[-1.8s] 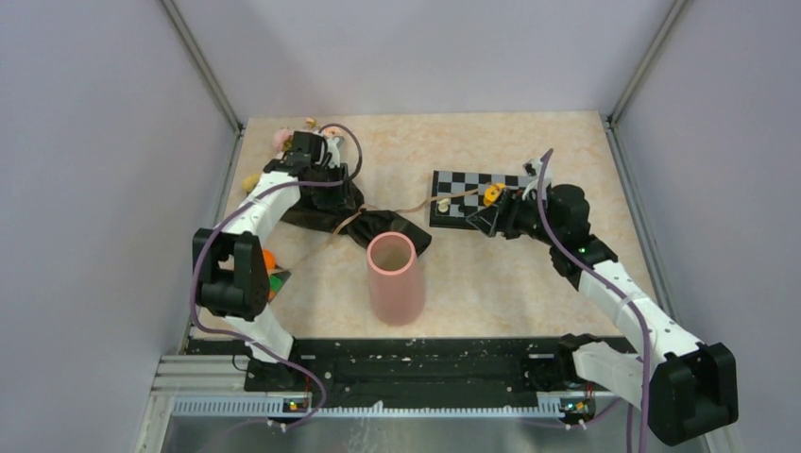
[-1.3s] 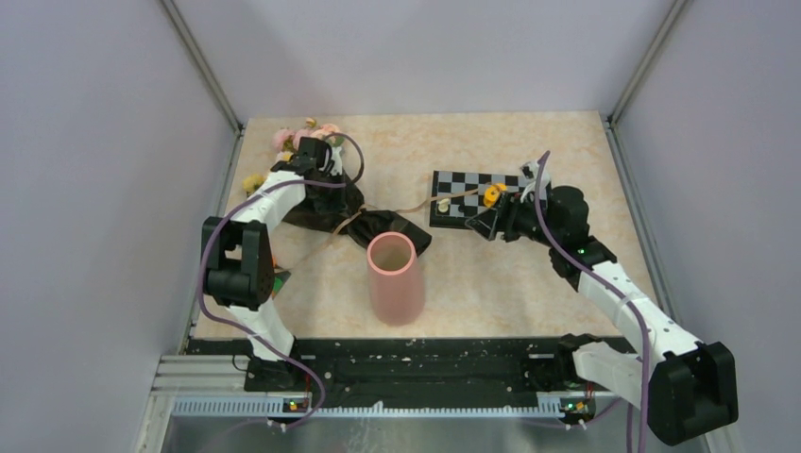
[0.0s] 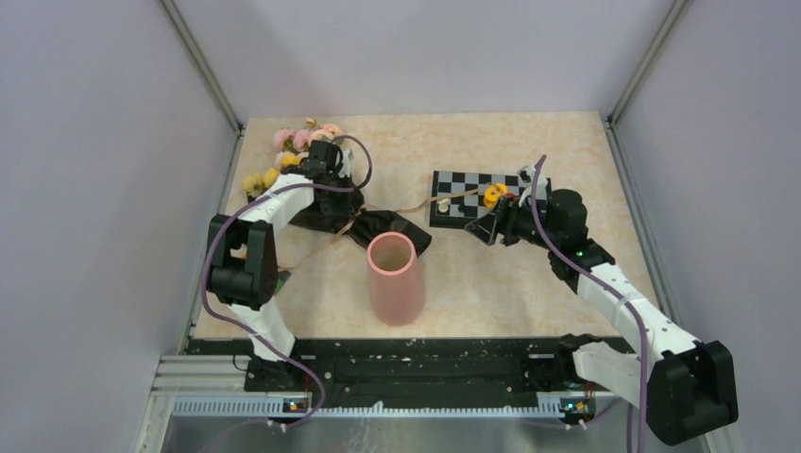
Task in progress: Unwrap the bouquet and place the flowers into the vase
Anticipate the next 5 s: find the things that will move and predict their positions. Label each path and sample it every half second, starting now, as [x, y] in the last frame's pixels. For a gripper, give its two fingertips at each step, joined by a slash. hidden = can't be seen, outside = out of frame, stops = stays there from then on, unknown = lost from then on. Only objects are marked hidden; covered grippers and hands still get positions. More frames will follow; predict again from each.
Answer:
robot's right gripper: [467, 225]/[483, 222] [467, 226]/[483, 222] [467, 226]/[483, 222] [467, 229]/[483, 225] [466, 229]/[482, 226] [447, 225]/[462, 221] [439, 220]/[454, 217] [442, 220]/[458, 216] [443, 222]/[458, 218] stops

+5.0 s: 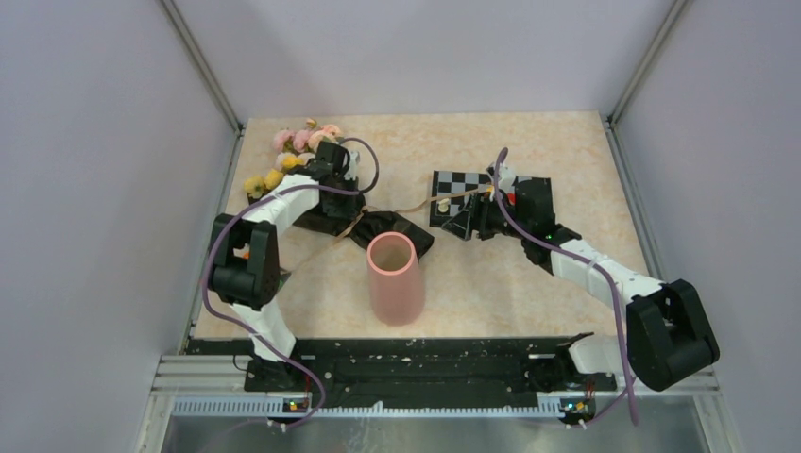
robot's left gripper: [349, 218]/[355, 218] [351, 220]/[356, 221] [350, 220]/[354, 220] [354, 224]/[358, 224] [358, 226]/[359, 226] [354, 221]/[354, 221] [354, 217]/[354, 217] [345, 215]/[348, 214] [339, 211]/[345, 210] [313, 198]/[330, 192] [301, 222]/[319, 206]
robot's right gripper: [443, 226]/[459, 222] [444, 227]/[460, 223] [444, 228]/[460, 224] [445, 229]/[461, 225] [445, 230]/[461, 226] [445, 231]/[461, 227] [431, 224]/[446, 219] [393, 214]/[404, 209] [370, 218]/[379, 214] stops

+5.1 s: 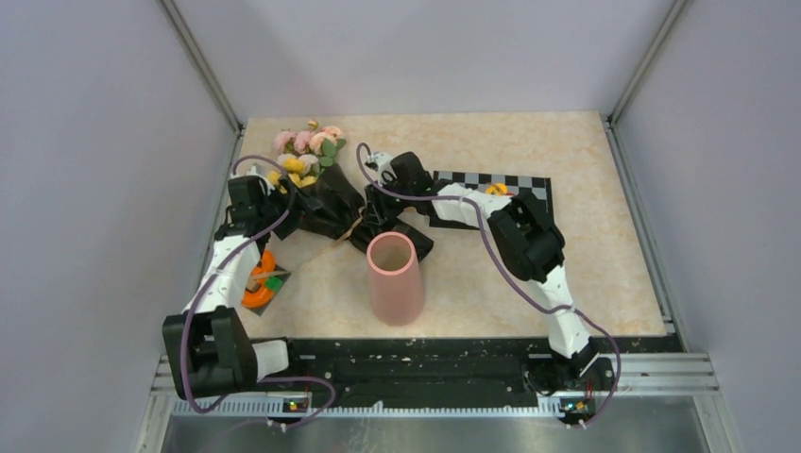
robot's left gripper: [302, 221]/[320, 203] [304, 227]/[320, 208] [313, 223]/[318, 217] [316, 221]/[316, 221] [315, 221]/[315, 221] [314, 222]/[314, 222] [314, 226]/[314, 226] [313, 229]/[313, 229] [311, 230]/[311, 230] [303, 230]/[303, 230] [297, 229]/[302, 223]
robot's right gripper: [364, 221]/[373, 214] [358, 215]/[369, 207] [355, 216]/[364, 208] [357, 220]/[364, 214] [356, 223]/[360, 219] [361, 223]/[361, 223] [364, 222]/[364, 222] [364, 219]/[364, 219] [366, 217]/[366, 217] [378, 212]/[378, 212] [369, 214]/[371, 213]

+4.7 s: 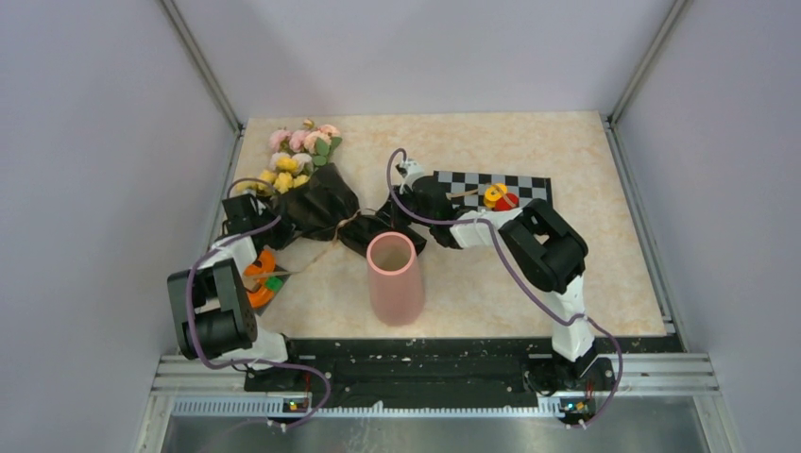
bouquet in black wrapping: [322, 195] [321, 194] [320, 186] [321, 176] [323, 175] [322, 179] [322, 183] [321, 189] [320, 195] [317, 200] [314, 203]
robot's left gripper: [302, 229]/[303, 229] [299, 228]/[302, 223] [300, 211]/[300, 211] [304, 192]/[304, 192] [296, 190]/[308, 177] [302, 214]/[321, 195] [329, 226]/[346, 208] [335, 240]/[347, 226] [335, 240]/[335, 240] [332, 246]/[333, 245] [311, 253]/[331, 243]
robot's right gripper: [376, 214]/[377, 214] [369, 224]/[372, 223] [364, 232]/[367, 230] [355, 239]/[358, 237] [352, 240]/[355, 237] [363, 224]/[371, 217] [372, 231]/[382, 224] [357, 250]/[365, 243] [355, 243]/[364, 236] [351, 234]/[359, 226] [345, 227]/[353, 220]

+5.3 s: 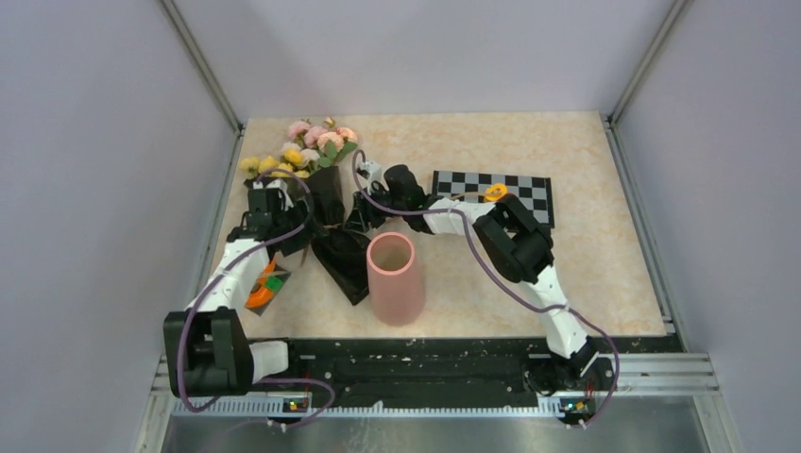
robot's left gripper: [307, 244]/[327, 233] [317, 241]/[322, 238] [322, 251]/[323, 250] [321, 252]/[322, 252] [317, 256]/[325, 251] [305, 229]/[320, 222] [320, 225]/[331, 220] [325, 230]/[337, 225] [330, 230]/[333, 229] [327, 228]/[327, 228] [320, 231]/[320, 231]
robot's right gripper: [343, 228]/[351, 222] [332, 226]/[340, 220] [333, 234]/[340, 228] [333, 231]/[333, 231] [341, 228]/[341, 228] [341, 229]/[341, 229] [341, 230]/[341, 230] [341, 229]/[341, 229] [341, 229]/[341, 229] [340, 229]/[340, 229] [351, 227]/[355, 225]

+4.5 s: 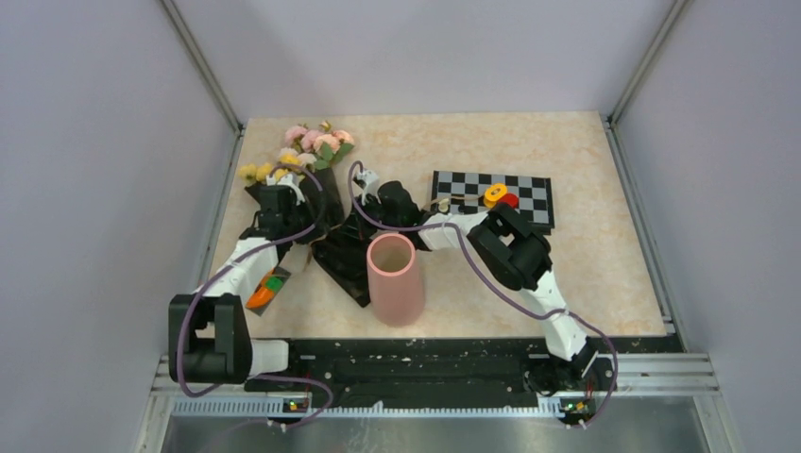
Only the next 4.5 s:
robot's left gripper: [327, 228]/[327, 228] [321, 232]/[321, 232] [326, 230]/[327, 230] [336, 243]/[337, 242] [337, 253]/[338, 252] stops
robot's right gripper: [340, 229]/[340, 229] [352, 227]/[357, 224] [347, 226]/[357, 218] [337, 223]/[346, 215] [338, 230]/[347, 223] [336, 228]/[344, 221] [329, 230]/[335, 224] [325, 233]/[331, 228] [327, 236]/[331, 232] [330, 236]/[330, 236]

